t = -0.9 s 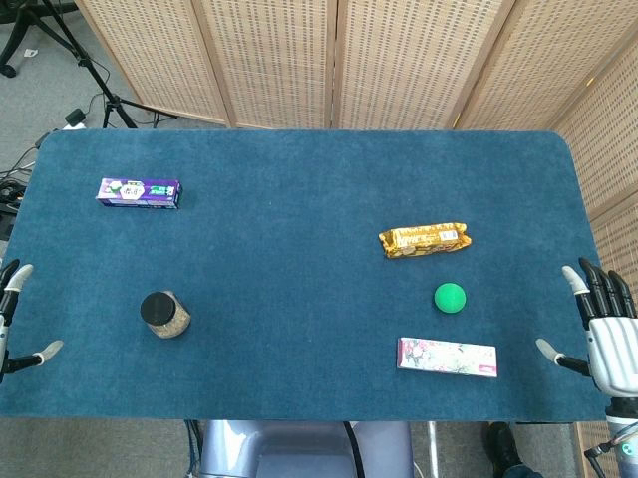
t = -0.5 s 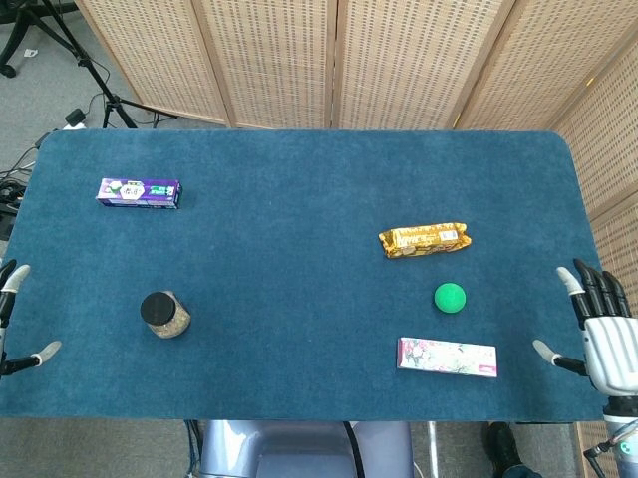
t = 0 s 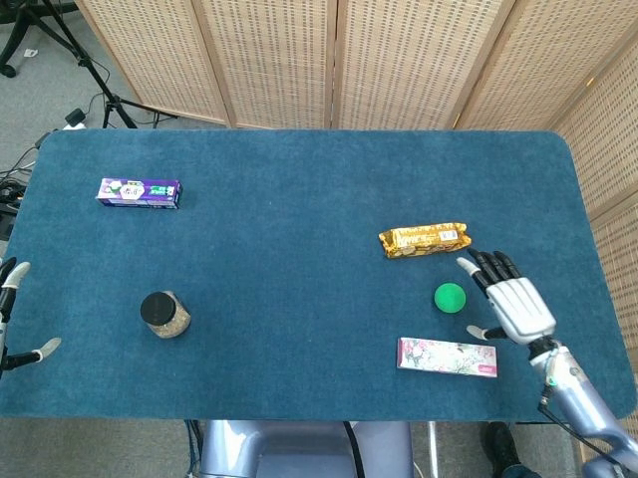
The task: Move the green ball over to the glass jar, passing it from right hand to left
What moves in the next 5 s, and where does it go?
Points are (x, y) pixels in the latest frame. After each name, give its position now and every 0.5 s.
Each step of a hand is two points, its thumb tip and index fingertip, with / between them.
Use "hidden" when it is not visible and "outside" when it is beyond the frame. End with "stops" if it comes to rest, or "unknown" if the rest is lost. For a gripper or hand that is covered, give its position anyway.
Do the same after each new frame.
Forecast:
green ball: (450, 298) (450, 298) (440, 300) (394, 312) (319, 340) (306, 347) stops
left robot hand: (60, 340)/(28, 264) (61, 338)/(30, 262) (63, 338)/(33, 263) (61, 339)/(30, 263) (61, 339)/(31, 263) (58, 339)/(27, 262) (68, 340)/(44, 263) (132, 347)/(141, 279) (215, 362)/(257, 309) (285, 369)/(335, 323) (298, 368)/(335, 333)
right robot hand: (469, 328)/(459, 260) (461, 323)/(449, 267) (444, 319)/(437, 280) (399, 330)/(389, 291) (329, 356)/(310, 318) (315, 363)/(295, 325) (345, 354)/(309, 294) (460, 327)/(459, 256) (514, 327)/(534, 252) (521, 329)/(544, 254) (521, 329)/(544, 253)

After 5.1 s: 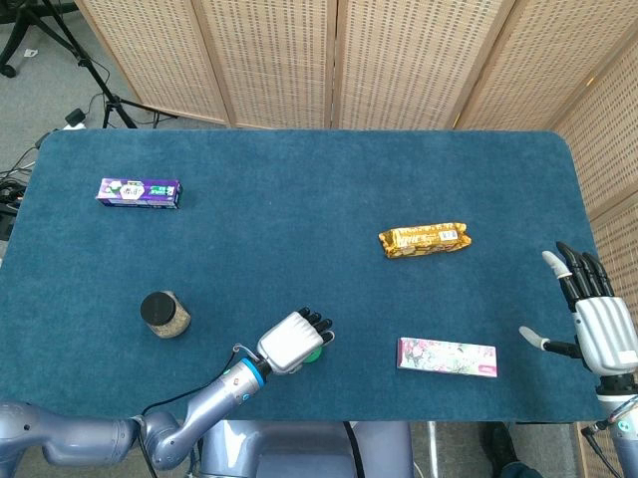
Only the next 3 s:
green ball: (307, 346) (295, 337) (231, 341) (166, 369) (152, 370) (159, 370) (161, 371)
left robot hand: (298, 367)/(332, 336) (289, 356)/(319, 327) (220, 361)/(248, 336) (157, 386)/(180, 375) (143, 386)/(168, 369) (153, 384)/(178, 371) (151, 387)/(177, 371)
right robot hand: (520, 329)/(544, 253) (516, 330)/(537, 255) (510, 333)/(527, 259) (507, 335)/(524, 261) (506, 336)/(522, 262) (507, 335)/(524, 261) (510, 334)/(528, 260)

